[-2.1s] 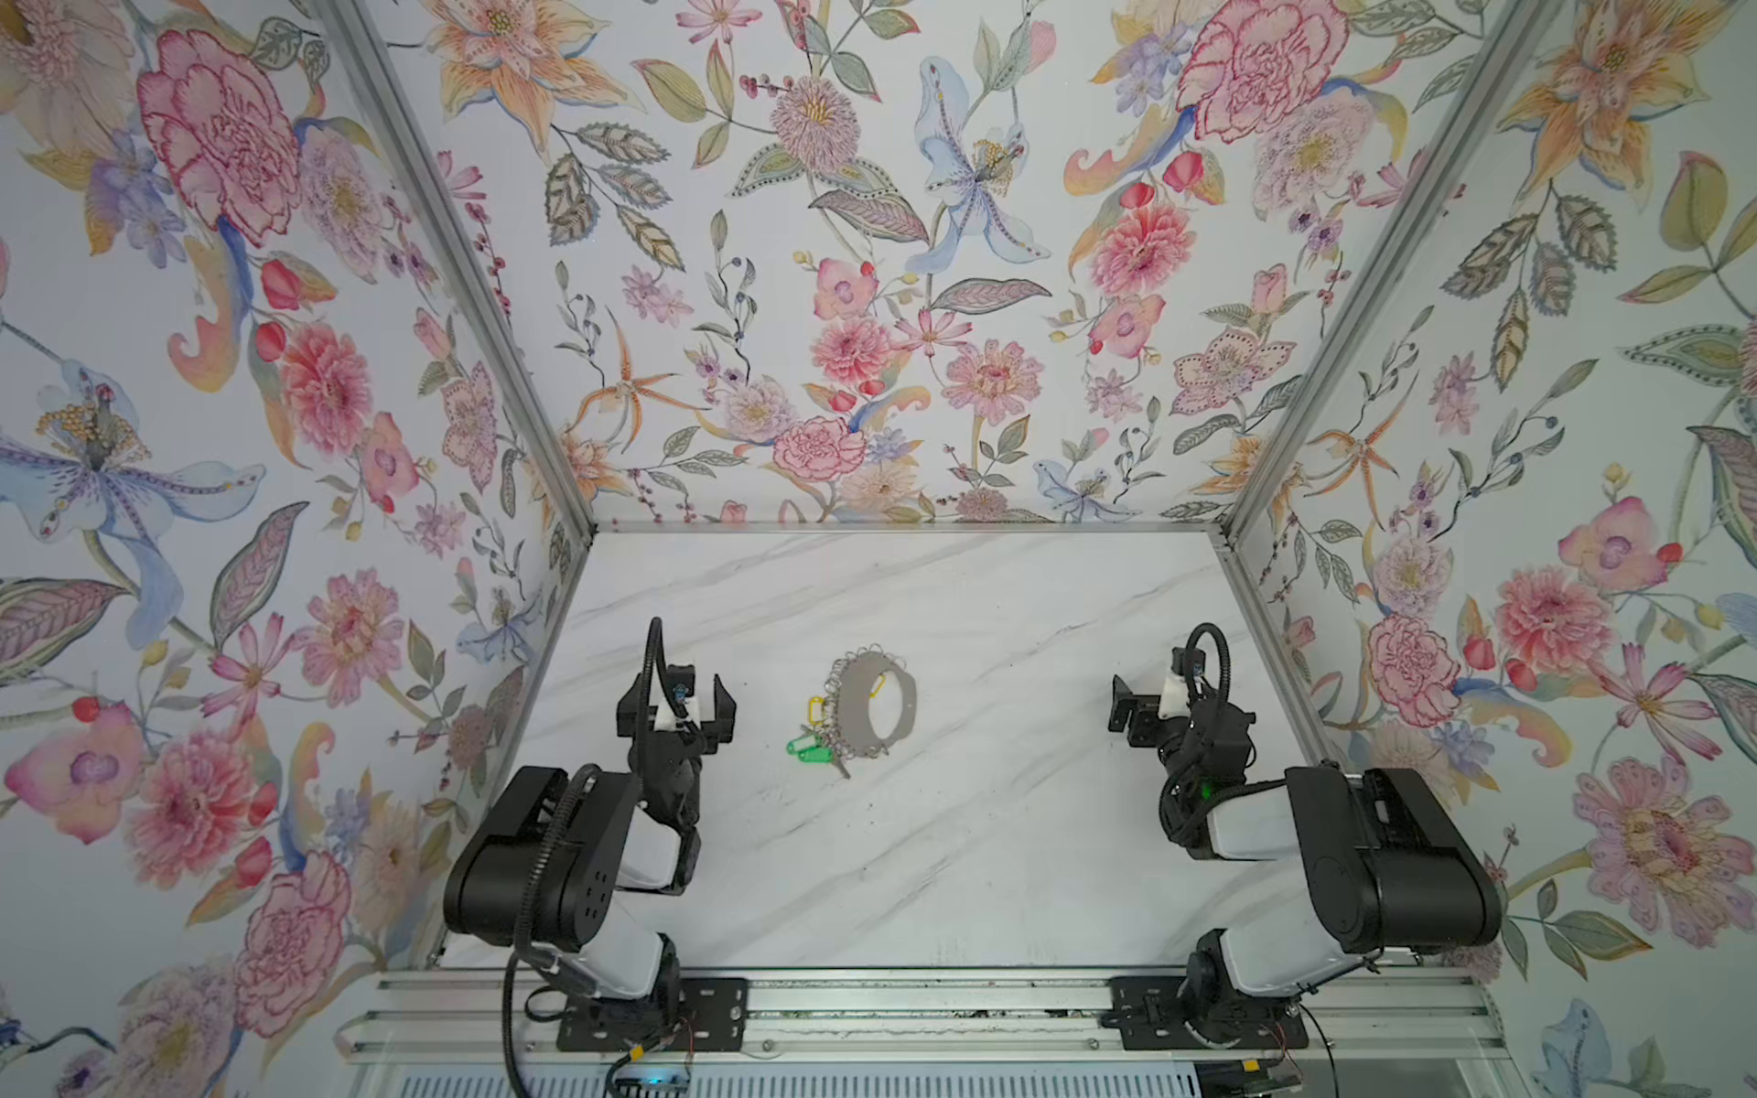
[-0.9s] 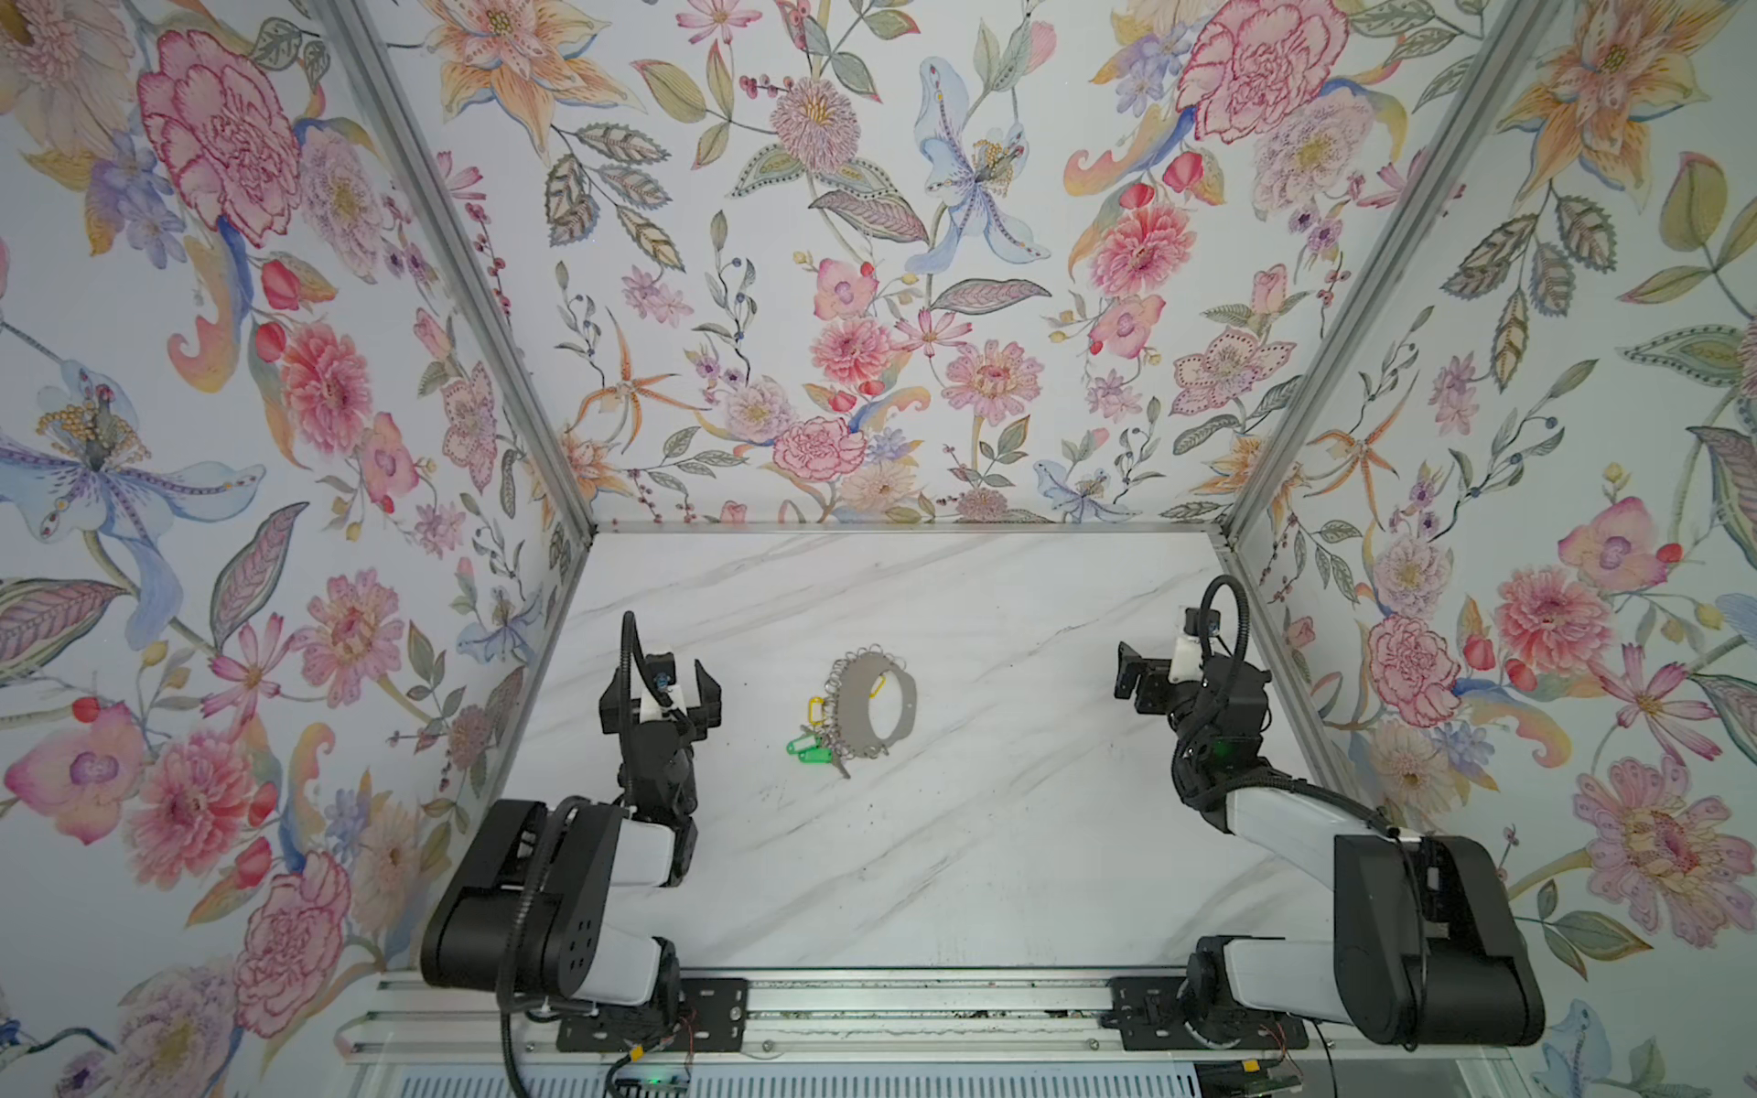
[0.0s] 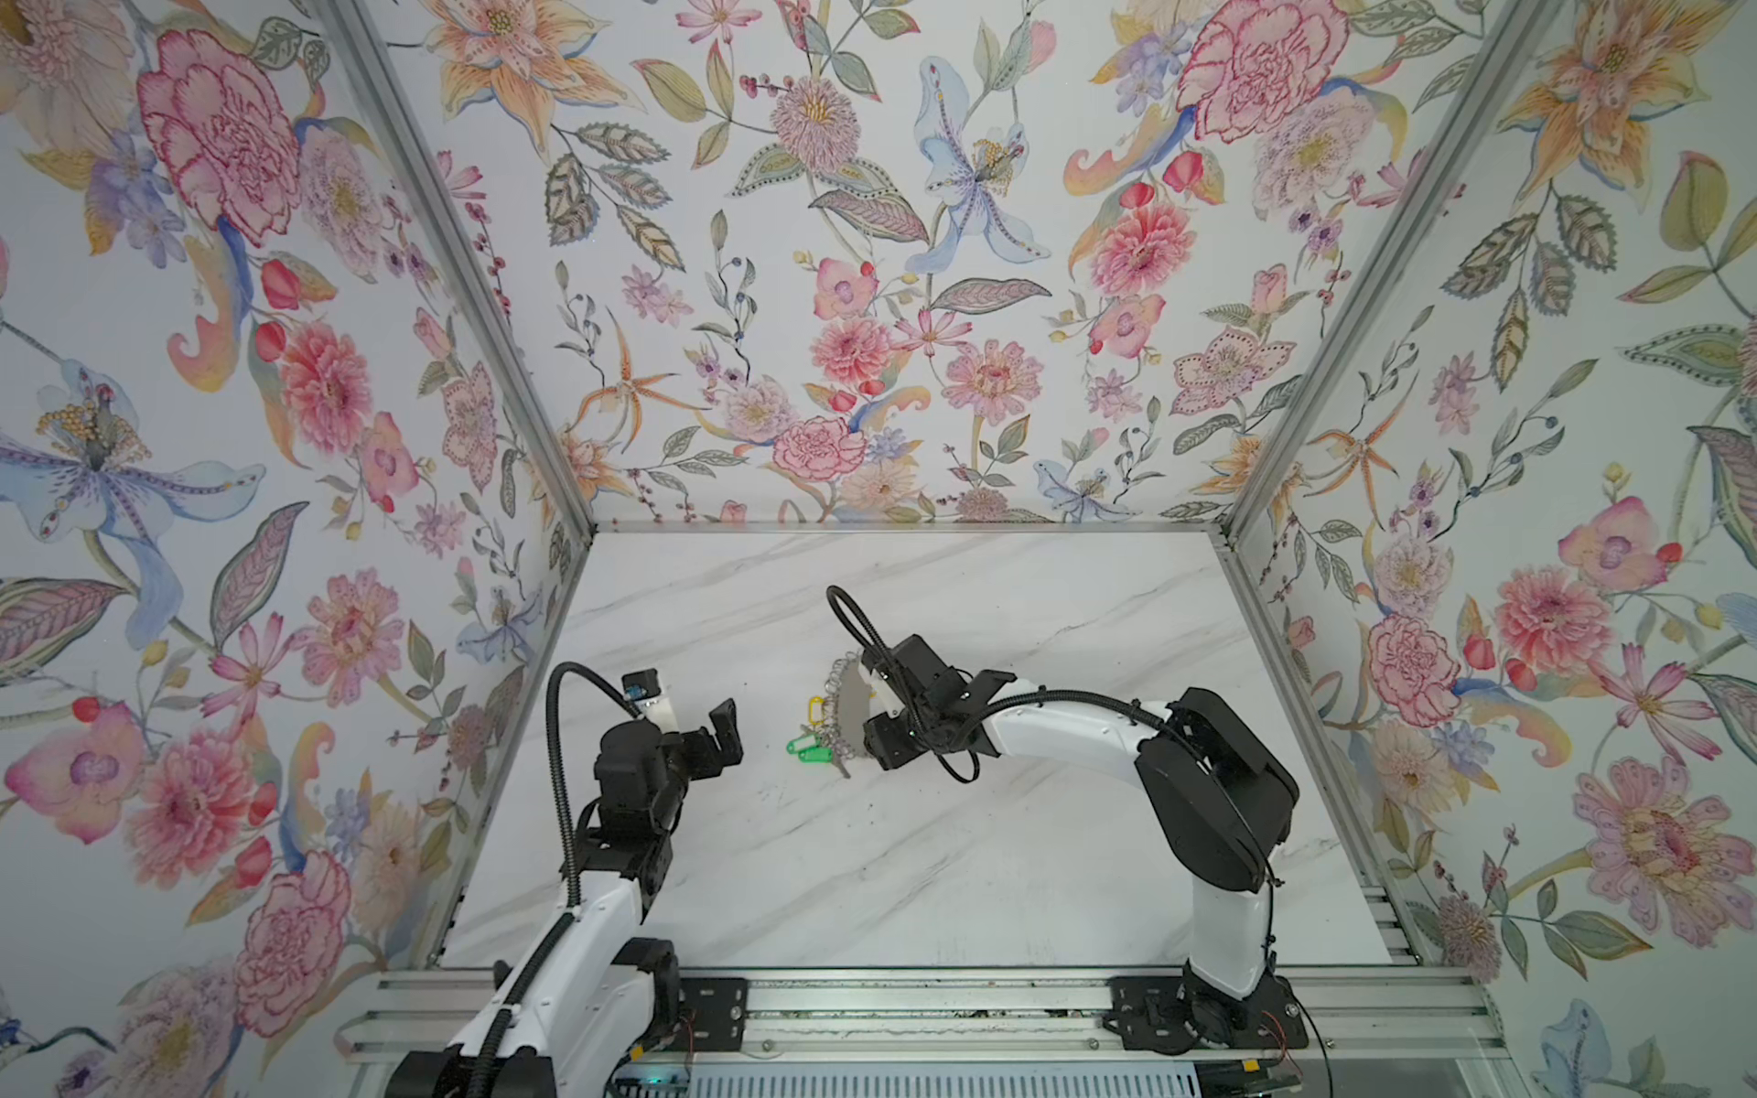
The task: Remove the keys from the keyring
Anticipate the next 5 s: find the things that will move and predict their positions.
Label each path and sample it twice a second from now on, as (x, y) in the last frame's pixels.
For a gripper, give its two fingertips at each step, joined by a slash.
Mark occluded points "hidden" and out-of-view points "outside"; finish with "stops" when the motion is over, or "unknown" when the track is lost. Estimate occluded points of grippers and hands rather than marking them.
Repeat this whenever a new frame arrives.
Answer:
large metal keyring: (870, 703) (870, 703) (933, 705) (1002, 689) (1005, 692) (1005, 692) (1011, 691) (1021, 692) stops
key with green tag: (818, 755) (818, 755) (887, 758) (969, 749) (969, 749) (969, 749) (1001, 759) (1040, 771) stops
key with yellow tag: (815, 708) (815, 708) (873, 722) (933, 714) (936, 714) (936, 714) (955, 717) (978, 723) (980, 725) hidden hidden
robot's left gripper: (666, 716)/(731, 704) (665, 728)/(730, 715) (683, 728)/(744, 718) (711, 730)/(770, 724) (770, 702)/(823, 710) (790, 681)/(843, 692) stops
robot's right gripper: (869, 744)/(897, 729) (876, 752)/(886, 745) (966, 741)/(966, 741) (1023, 731)/(1027, 730) (1010, 714)/(1030, 711) (943, 702)/(962, 697) (959, 743)/(977, 737) (1001, 738)/(1021, 733) (974, 731)/(993, 724) stops

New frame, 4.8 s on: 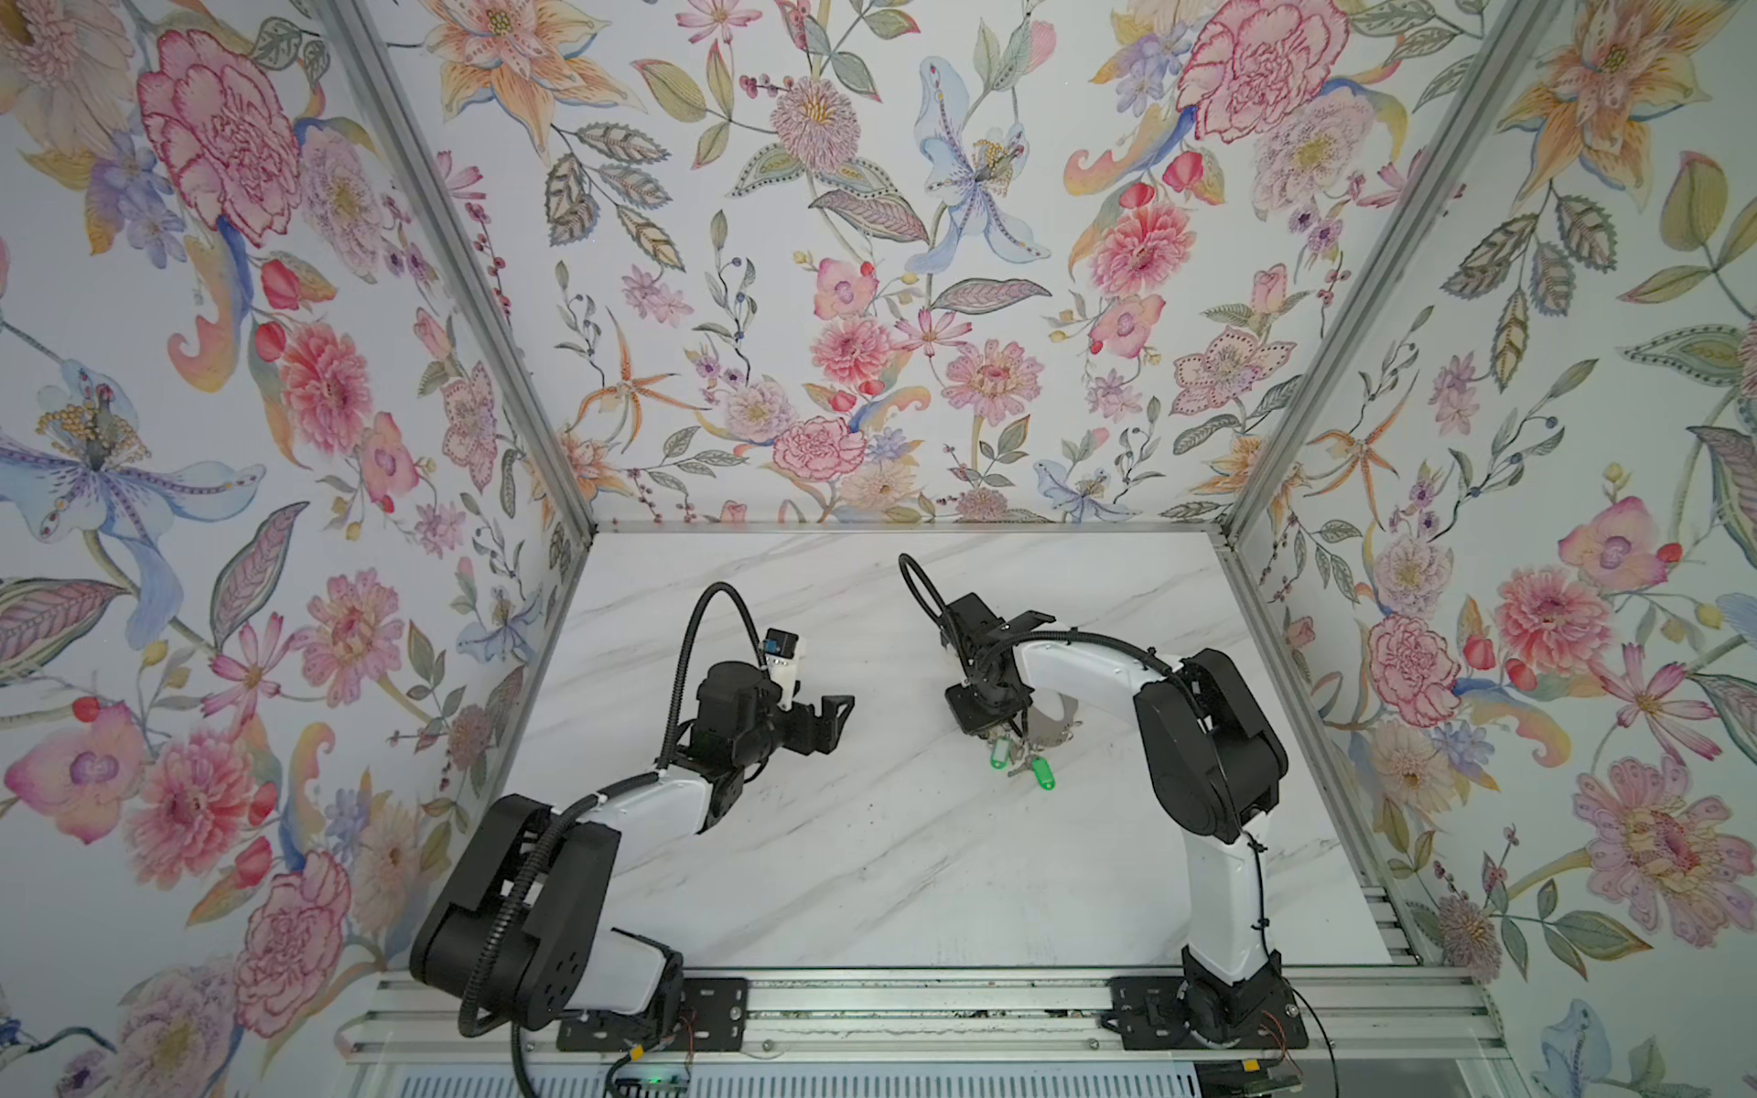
large metal keyring: (1029, 700) (1021, 708) (1013, 715) (1004, 721) (1002, 723) (1006, 724) (1021, 725) (1034, 725) (1011, 728) (994, 730) (995, 733)
key with green tag: (1040, 771) (1035, 771) (1032, 769) (1029, 767) (1030, 758) (1029, 749) (1042, 749) (1070, 744) stops
robot's left gripper: (802, 686)/(853, 701) (802, 686)/(853, 702) (814, 688)/(861, 704) (841, 687)/(885, 705) (888, 688)/(928, 710) (939, 708)/(971, 732) (981, 713)/(1007, 738) (1001, 737)/(1024, 760) (990, 718)/(1018, 745) (988, 683)/(1012, 706) (1002, 723)/(1023, 744)
robot's right gripper: (974, 723)/(981, 720) (985, 706)/(985, 706) (980, 676)/(980, 676) (1015, 744)/(1015, 744) (1001, 720)/(1001, 720) (998, 716)/(998, 716) (1010, 711)/(1010, 711) (1041, 700)/(1041, 700) stops

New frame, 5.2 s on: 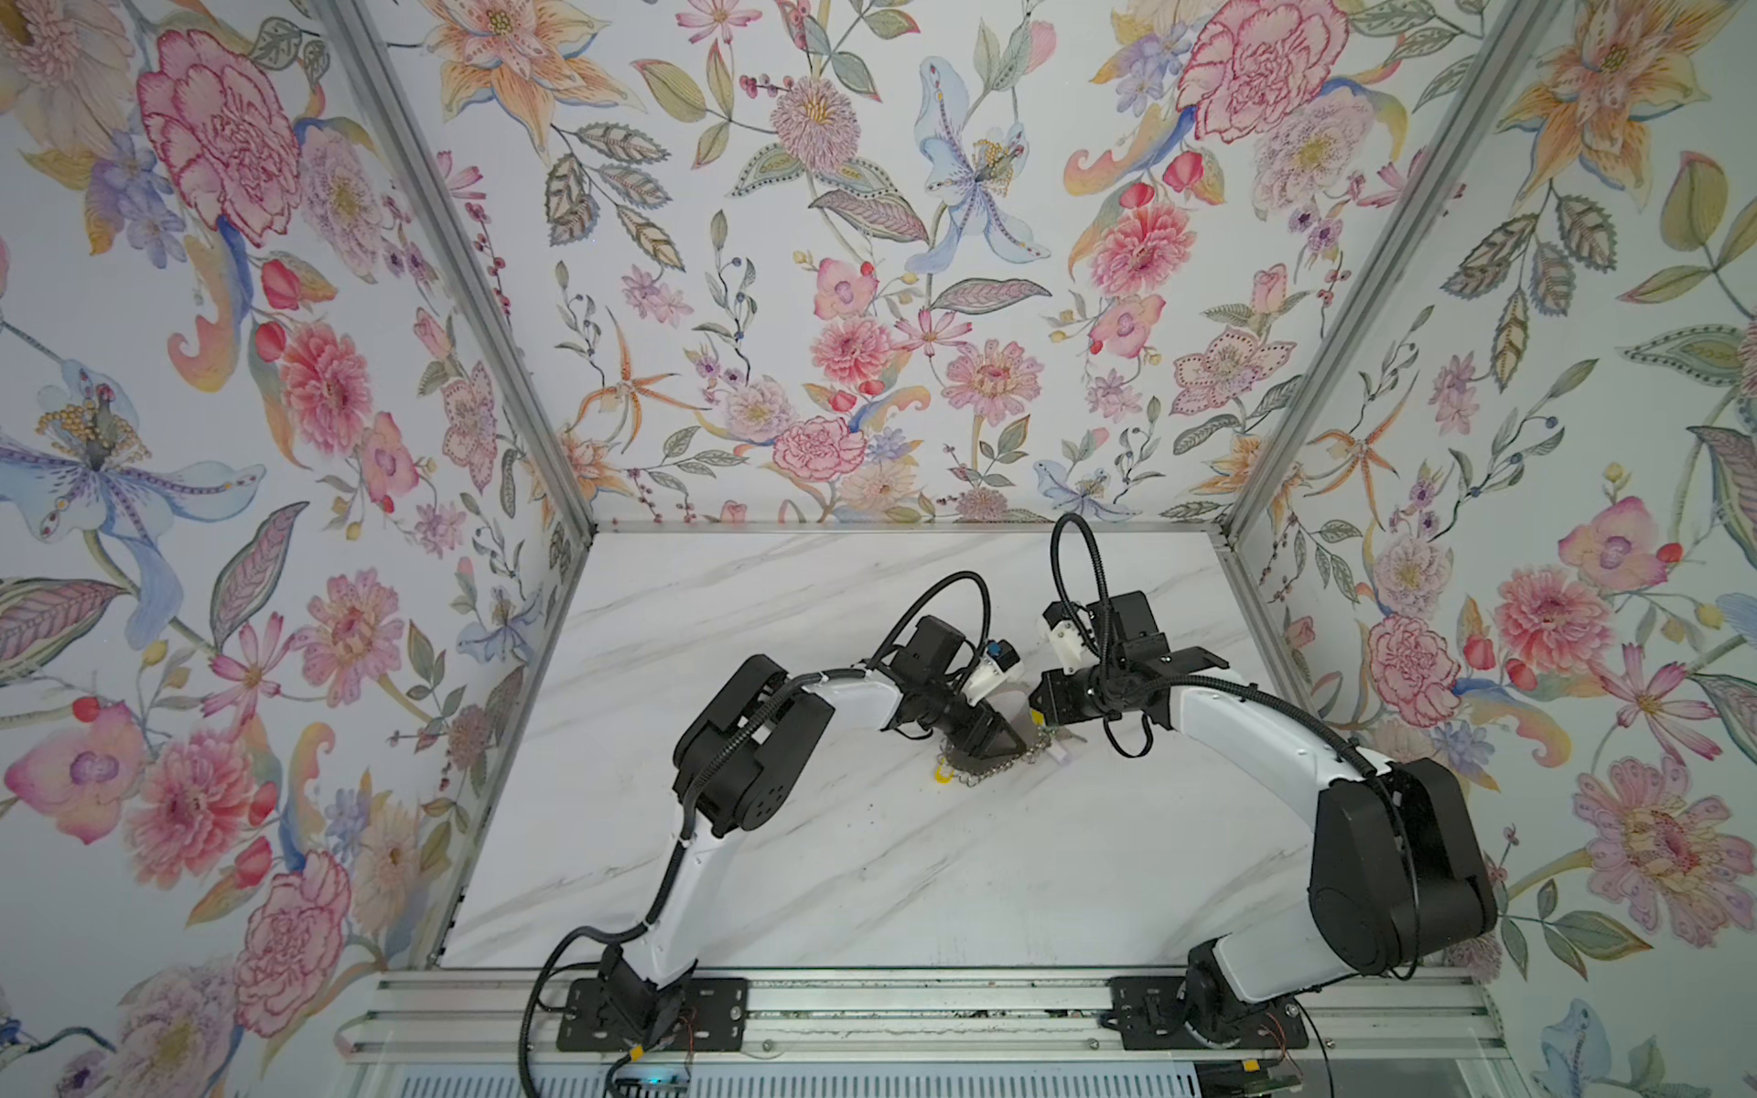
large metal keyring: (997, 736) (980, 727) (961, 704) (943, 680) (940, 669) (941, 661) (935, 659) (961, 688) (984, 716) (968, 717) (960, 719)
key with green tag: (1057, 738) (1043, 722) hidden hidden hidden (989, 699) (997, 691) (1020, 697) (1037, 705) (1022, 706) (1012, 708)
key with yellow tag: (944, 774) (933, 782) hidden hidden hidden hidden (889, 716) (913, 736) (933, 755) (919, 758) (914, 760)
robot's left gripper: (1007, 730)/(1024, 749) (995, 730)/(1003, 737) (954, 692)/(962, 698) (947, 679)/(955, 686) (952, 672)/(959, 678) (955, 668)/(962, 674) (949, 662)/(956, 668) (947, 668)/(954, 673) (940, 658)/(942, 660) (945, 685)/(964, 701) (965, 709)/(986, 726)
robot's right gripper: (1030, 701)/(1032, 701) (1037, 705)/(1039, 704) (1037, 721)/(1047, 720) (1004, 713)/(1016, 712) (985, 699)/(996, 697) (971, 697)/(984, 694) (982, 687)/(982, 687) (1006, 687)/(1006, 687) (1034, 705)/(1036, 705) (1011, 693)/(1012, 692) (1005, 697)/(1007, 697)

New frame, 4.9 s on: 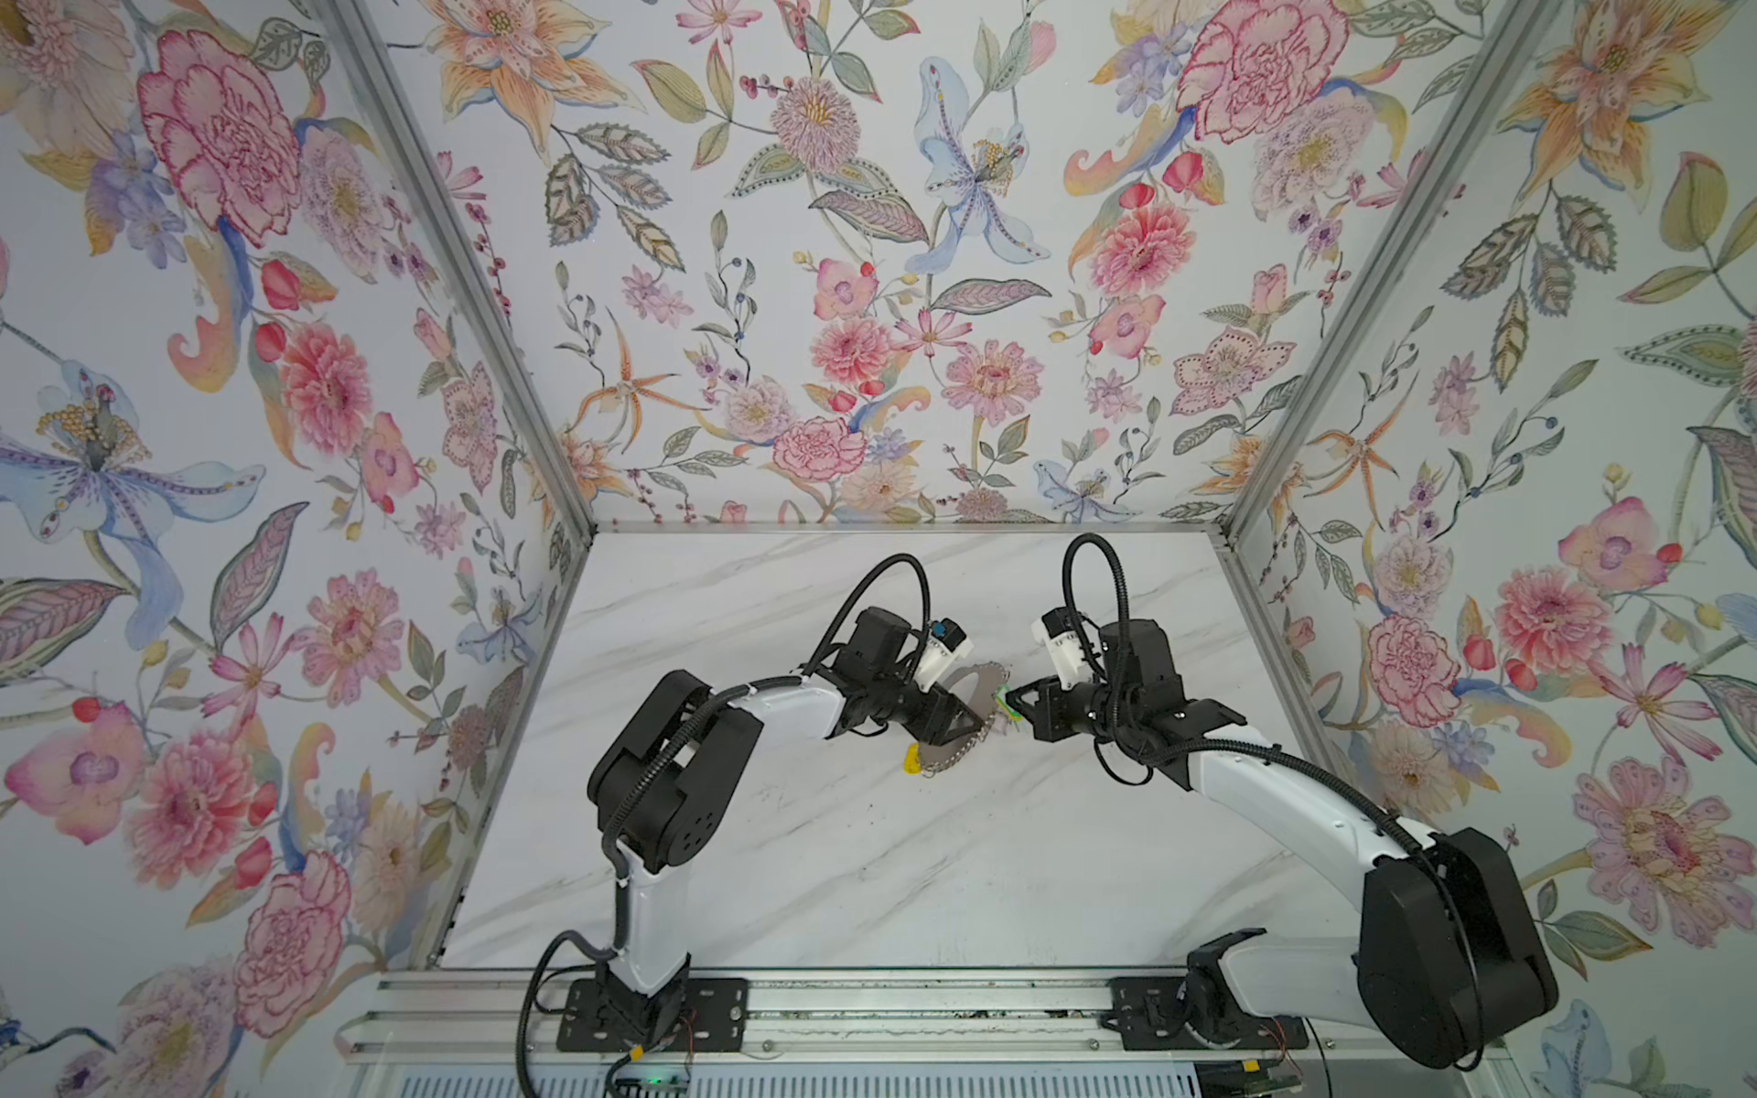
large metal keyring: (961, 719) (958, 719) (957, 713) (951, 697) (946, 681) (942, 709) (936, 749) stops
key with green tag: (1013, 708) (1007, 708) (1003, 705) (994, 700) (985, 695) (1000, 732) (1019, 774) stops
key with yellow tag: (914, 760) (914, 760) (913, 758) (910, 745) (907, 733) (883, 743) (854, 760) stops
robot's left gripper: (961, 708)/(982, 725) (973, 711)/(995, 729) (966, 728)/(986, 745) (956, 720)/(970, 732) (955, 685)/(969, 702) (958, 699)/(971, 719) (946, 714)/(961, 736) (939, 718)/(958, 740) (925, 723)/(945, 744) stops
robot's right gripper: (1008, 698)/(1009, 698) (1005, 694)/(1006, 694) (1003, 690)/(1005, 689) (1006, 698)/(1008, 698) (1019, 710)/(1028, 709) (1017, 698)/(1030, 693) (1028, 724)/(1044, 724) (1010, 750)/(1029, 747) (993, 766)/(1008, 760) stops

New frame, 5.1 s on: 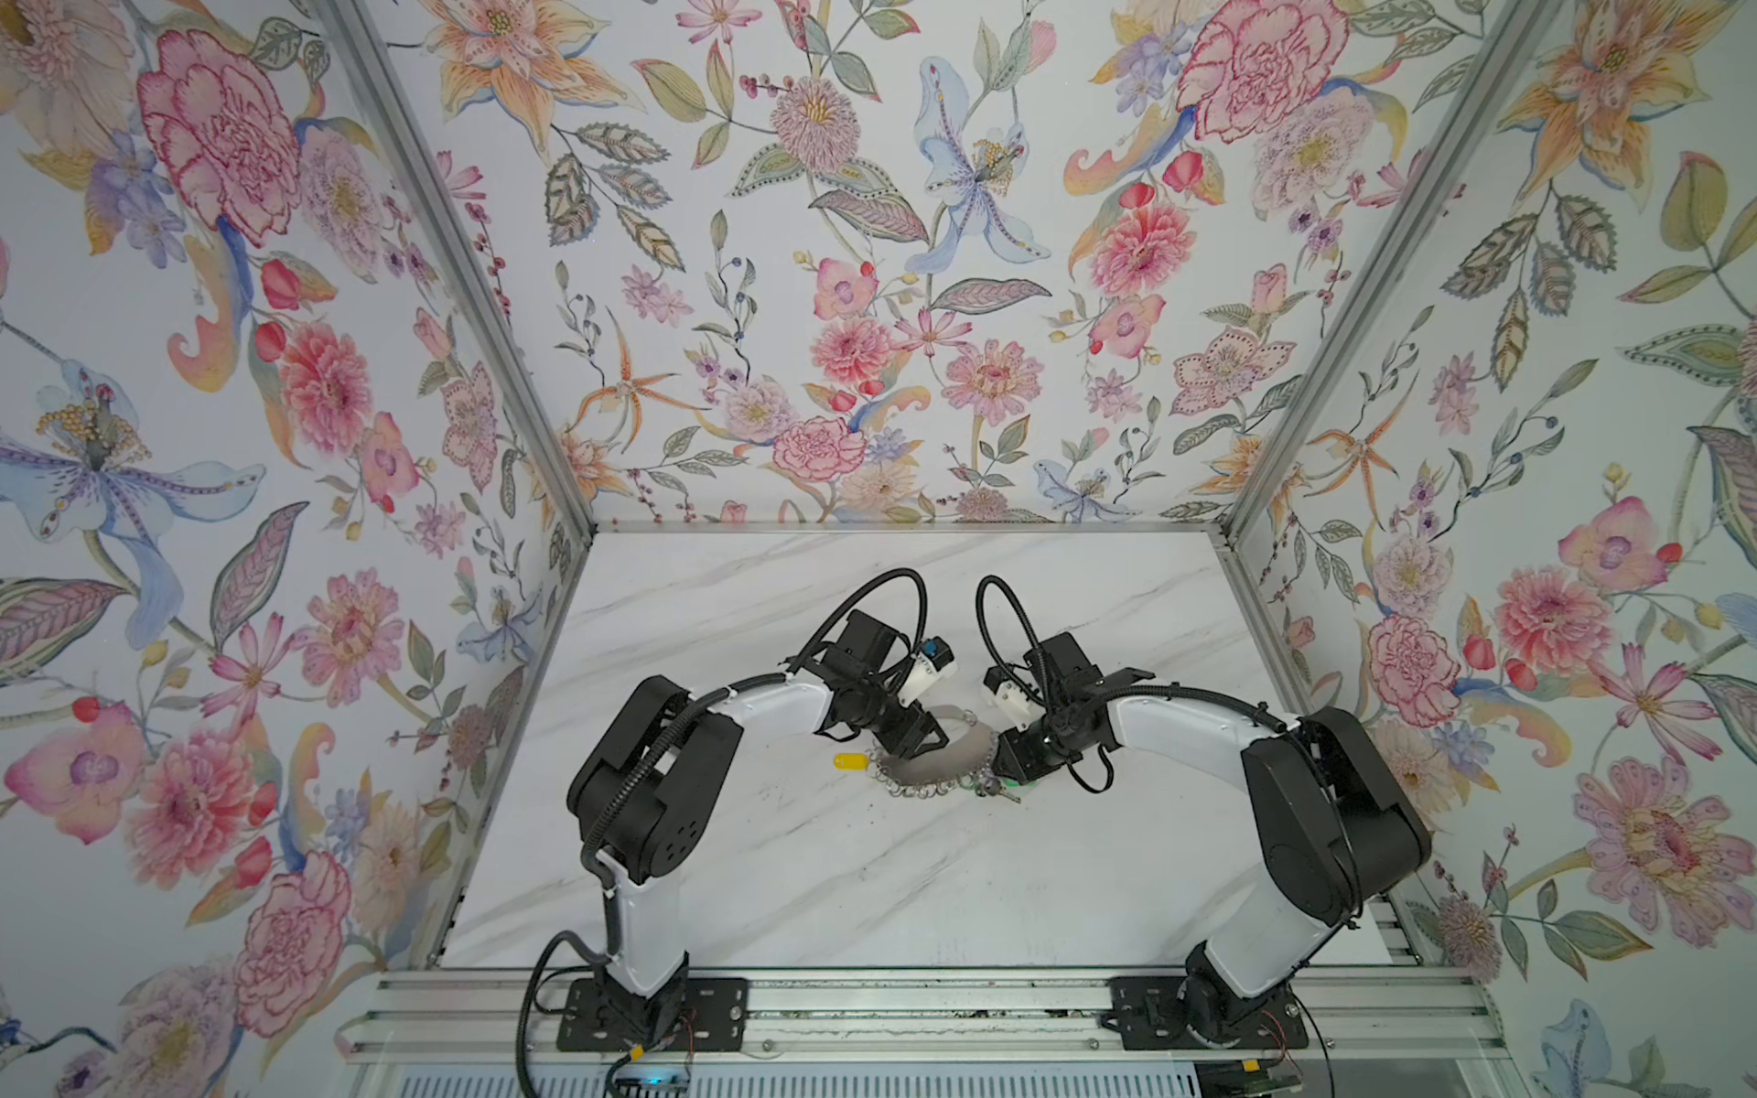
large metal keyring: (936, 749) (938, 749) (944, 747) (952, 739) (953, 741) (949, 749) (950, 758) (952, 763) (957, 748) (969, 733) (942, 746)
key with green tag: (1010, 782) (1012, 783) (1019, 785) (1015, 754) (1009, 738) (1002, 732) (998, 733) (992, 732) (979, 721) (969, 711) (958, 722)
key with yellow tag: (854, 760) (855, 760) (859, 760) (873, 762) (879, 771) (881, 785) (891, 804) (905, 820) (927, 806) (958, 785) (955, 775)
robot's left gripper: (925, 719)/(945, 741) (925, 718)/(945, 740) (924, 719)/(944, 741) (926, 712)/(947, 734) (949, 684)/(969, 706) (968, 707)/(986, 729) (973, 707)/(991, 729) (961, 697)/(982, 717) (902, 639)/(930, 661) (929, 653)/(954, 675) (909, 665)/(936, 687)
robot's right gripper: (995, 772)/(1001, 769) (998, 774)/(1002, 772) (1010, 763)/(1010, 763) (1019, 719)/(1019, 719) (987, 712)/(987, 712) (991, 711)/(991, 711) (988, 709)/(988, 709) (979, 708)/(979, 708) (1000, 695)/(1000, 695) (961, 685)/(961, 685) (957, 699)/(957, 699)

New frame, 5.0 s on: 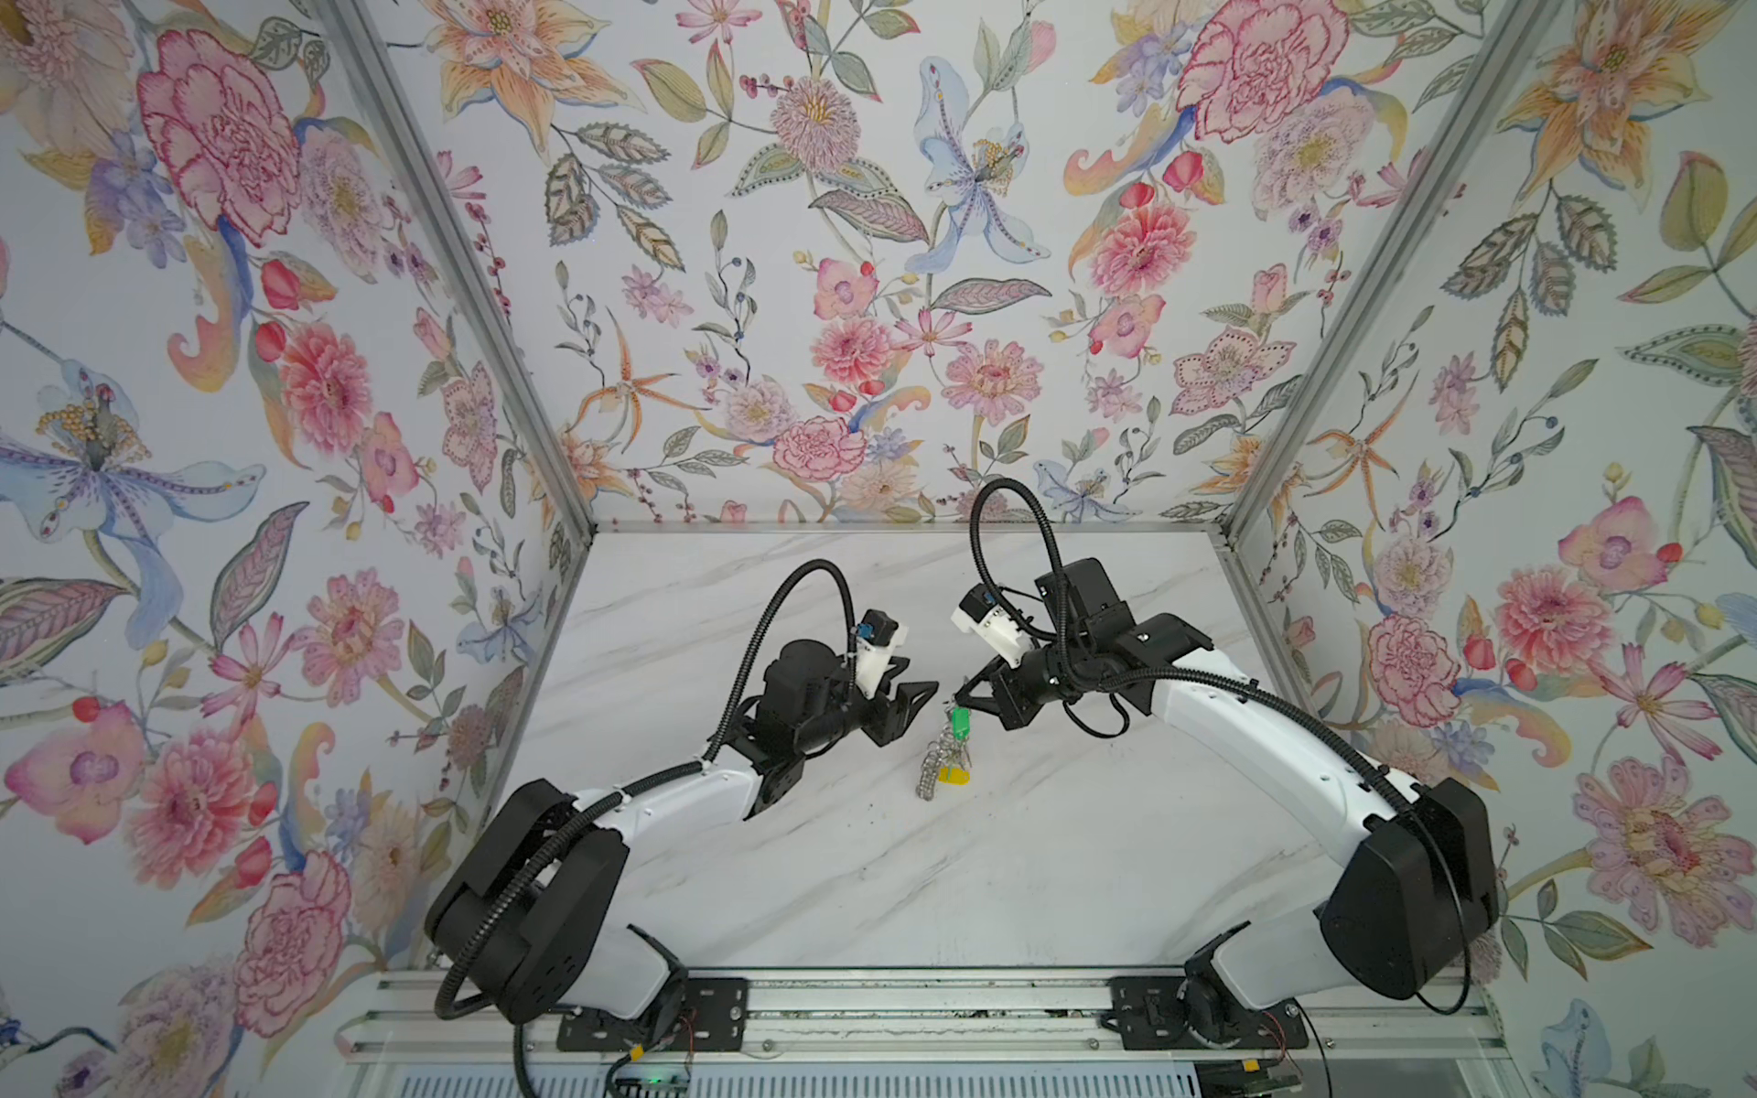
large metal keyring: (942, 747) (939, 741) (936, 740) (942, 734) (920, 752) (912, 769) (914, 766) (909, 766) (921, 742) stops
key with yellow tag: (953, 774) (970, 783) (964, 779) (962, 769) (905, 810) (882, 828) (900, 814) (900, 822) (922, 781) (922, 793) (930, 796)
robot's left gripper: (908, 664)/(935, 686) (906, 683)/(929, 706) (906, 694)/(928, 719) (910, 692)/(933, 717) (894, 676)/(917, 697) (890, 679)/(912, 701) (903, 693)/(924, 717) (908, 685)/(936, 723) (924, 706)/(940, 733) (925, 709)/(936, 727) (914, 701)/(932, 729)
robot's right gripper: (958, 699)/(958, 699) (951, 697)/(951, 697) (944, 701)/(944, 701) (938, 703)/(938, 703) (940, 711)/(940, 711) (943, 709)/(943, 709) (941, 707)/(941, 707) (936, 709)/(936, 709) stops

